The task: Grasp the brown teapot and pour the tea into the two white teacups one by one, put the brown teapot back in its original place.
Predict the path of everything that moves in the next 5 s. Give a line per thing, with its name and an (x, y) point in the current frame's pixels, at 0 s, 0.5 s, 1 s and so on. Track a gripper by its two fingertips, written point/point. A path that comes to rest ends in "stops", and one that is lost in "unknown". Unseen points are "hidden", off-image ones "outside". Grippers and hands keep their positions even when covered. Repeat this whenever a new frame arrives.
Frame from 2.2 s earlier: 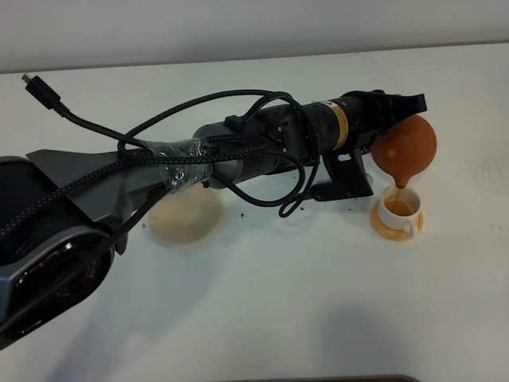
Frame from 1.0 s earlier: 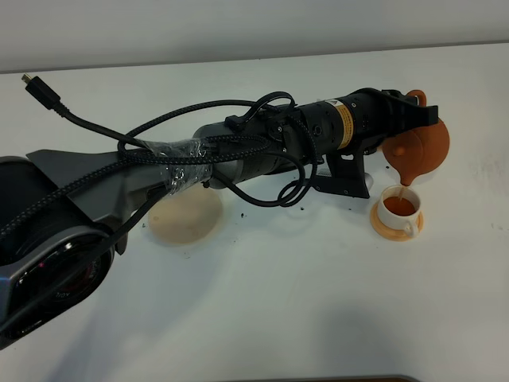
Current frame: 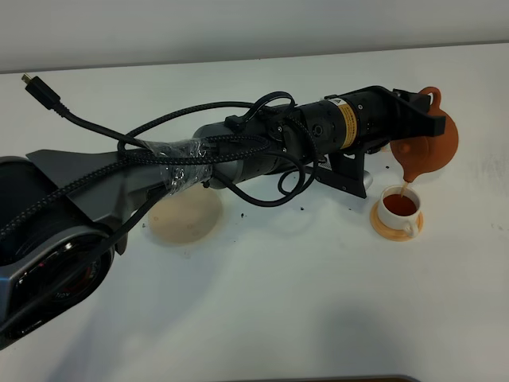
brown teapot: (424, 139) (425, 138) (426, 138) (425, 138) (420, 140) (395, 114) (363, 136) (334, 196) (327, 209) (338, 198) (283, 169)
black robot gripper: (425, 102)/(430, 97) (429, 102)/(434, 97) (429, 102)/(434, 97) (427, 102)/(432, 97) (418, 100)/(423, 95) (383, 79)/(387, 79) (338, 119)/(340, 116) (295, 202)/(295, 194) (292, 231)/(285, 224) (303, 224)/(295, 217) (252, 202)/(244, 196)

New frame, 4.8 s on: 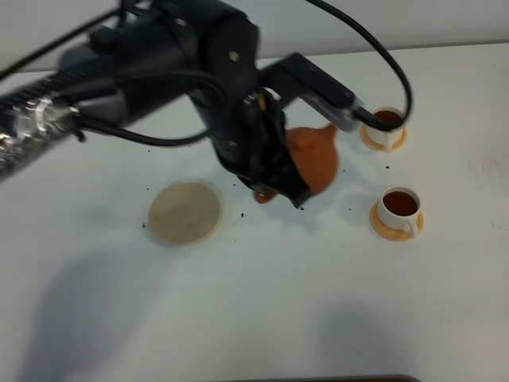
brown teapot: (302, 162) (262, 177) (222, 192) (181, 208) stops
black robot gripper: (268, 195)/(260, 189) (235, 210)/(227, 205) (203, 225)/(194, 221) (170, 241)/(160, 237) (172, 242)/(162, 239) (168, 243)/(155, 239) (159, 245)/(137, 238) outside outside outside outside

